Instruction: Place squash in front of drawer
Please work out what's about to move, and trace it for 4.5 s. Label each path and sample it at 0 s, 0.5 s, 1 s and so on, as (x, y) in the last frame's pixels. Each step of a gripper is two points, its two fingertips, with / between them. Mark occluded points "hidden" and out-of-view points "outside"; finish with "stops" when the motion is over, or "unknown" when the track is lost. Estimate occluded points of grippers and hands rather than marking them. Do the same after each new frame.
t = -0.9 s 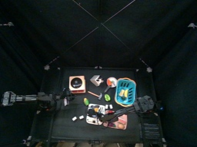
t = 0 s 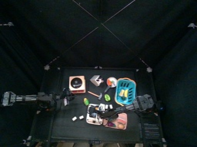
yellow toy squash: (96, 109) hidden hidden hidden hidden (104, 117) (91, 110) (81, 108) (78, 107) (77, 106)
robot's right gripper: (96, 114)/(98, 107) (96, 113)/(98, 107) (94, 113)/(96, 107) (94, 114)/(96, 110) (101, 117)/(101, 113) (104, 120)/(106, 116) (91, 112)/(93, 107) (78, 112)/(81, 107) (75, 110)/(78, 104) (74, 109)/(78, 103)

